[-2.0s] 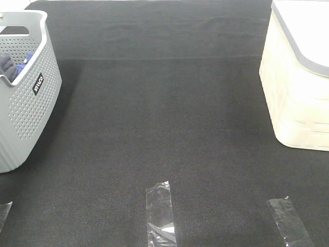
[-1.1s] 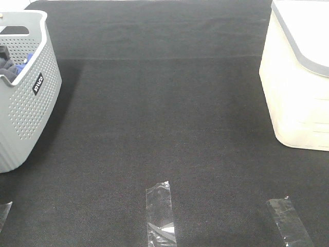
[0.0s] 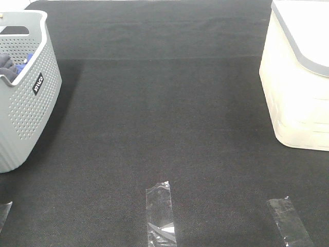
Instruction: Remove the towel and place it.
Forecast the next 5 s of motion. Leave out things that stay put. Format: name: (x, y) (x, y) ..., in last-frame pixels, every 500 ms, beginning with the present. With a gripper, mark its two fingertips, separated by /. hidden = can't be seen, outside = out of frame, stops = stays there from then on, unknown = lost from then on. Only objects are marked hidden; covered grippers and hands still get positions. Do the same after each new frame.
grey towel: (5, 68) (5, 68) (5, 68) (5, 69) (5, 68) (5, 66) (6, 59) (10, 38) (29, 28) (78, 28) (108, 28)
right gripper: outside outside outside outside outside outside outside outside outside (266, 63)/(268, 51) (226, 44)/(226, 36)

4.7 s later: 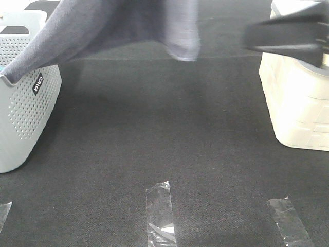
grey towel: (105, 27) (110, 29) (116, 29) (114, 29) (117, 29) (127, 30) (141, 33) (156, 36) (154, 50) (147, 45) (153, 33)
right gripper: (244, 41)/(247, 32) (210, 46)/(208, 40) (184, 47)/(188, 43) (178, 45)/(183, 42) (186, 51)/(189, 48) outside outside outside outside outside outside

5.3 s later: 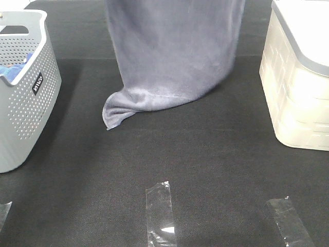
grey towel: (172, 51) (170, 51) (146, 45) (144, 40) (152, 40) (161, 49) (170, 57) (178, 80) (177, 115) (169, 153) (164, 174)
left gripper: outside outside outside outside outside outside (97, 32)/(101, 31) (100, 81)/(105, 80) (95, 155)/(102, 154) outside outside
right gripper: outside outside outside outside outside outside (238, 12)/(241, 14) (254, 51)/(257, 53) (275, 109)/(280, 112) (299, 183)/(305, 186) outside

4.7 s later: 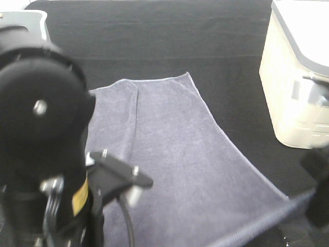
grey towel: (167, 170) (162, 178) (157, 180) (152, 178) stops
left gripper: outside outside outside outside outside outside outside (72, 84)/(112, 92) (71, 97)/(109, 102) (69, 107)/(105, 109) (64, 111)/(98, 112)
right gripper: (310, 220)/(317, 224) outside outside outside outside (281, 163)/(319, 169) (245, 91)/(276, 95) (212, 52)/(238, 55) (200, 58)/(224, 60) (199, 60)/(223, 63) (199, 60)/(223, 63)

